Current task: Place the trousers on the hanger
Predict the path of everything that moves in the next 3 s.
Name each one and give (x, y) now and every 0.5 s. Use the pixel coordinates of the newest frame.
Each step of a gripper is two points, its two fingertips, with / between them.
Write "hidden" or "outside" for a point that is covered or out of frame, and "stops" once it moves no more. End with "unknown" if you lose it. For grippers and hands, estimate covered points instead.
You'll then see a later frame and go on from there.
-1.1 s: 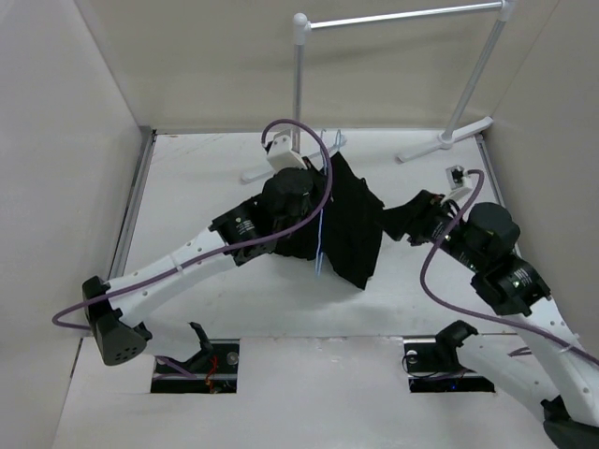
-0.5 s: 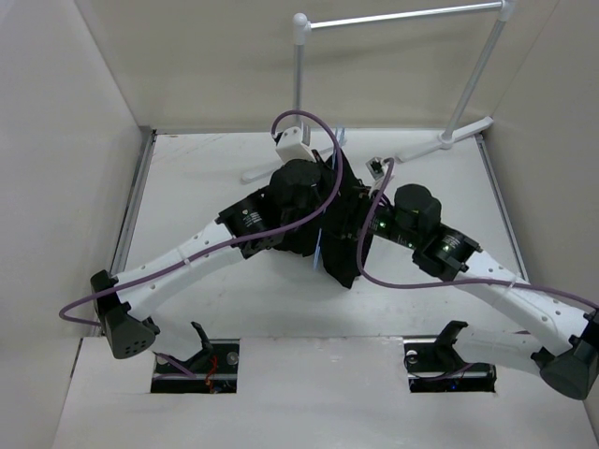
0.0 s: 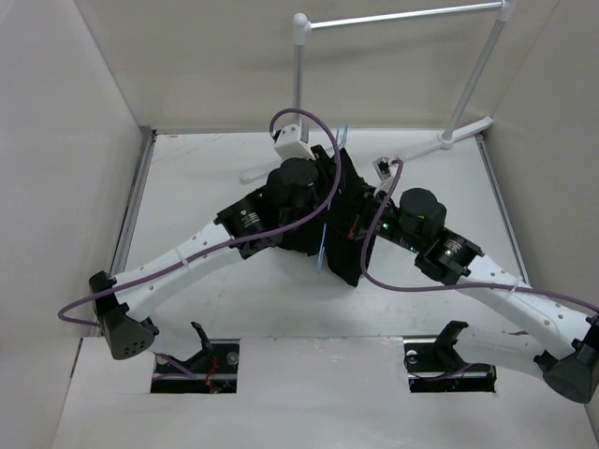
black trousers: (332, 220) (372, 169) (403, 138) (398, 119) (406, 123) stops
light blue hanger: (330, 200) (373, 132) (400, 88) (407, 76) stops
robot's left gripper: (332, 170)/(343, 167) (280, 155)/(304, 146) (243, 216)/(271, 205) (234, 238)/(262, 224) (227, 239)/(258, 221) (214, 239)/(243, 218) (221, 228)/(253, 209)
robot's right gripper: (319, 214)/(319, 214) (350, 165)/(350, 165) (392, 83)/(392, 83) (395, 77)/(395, 77) (399, 86)/(400, 87) (404, 74)/(423, 89) (424, 141)/(445, 159)

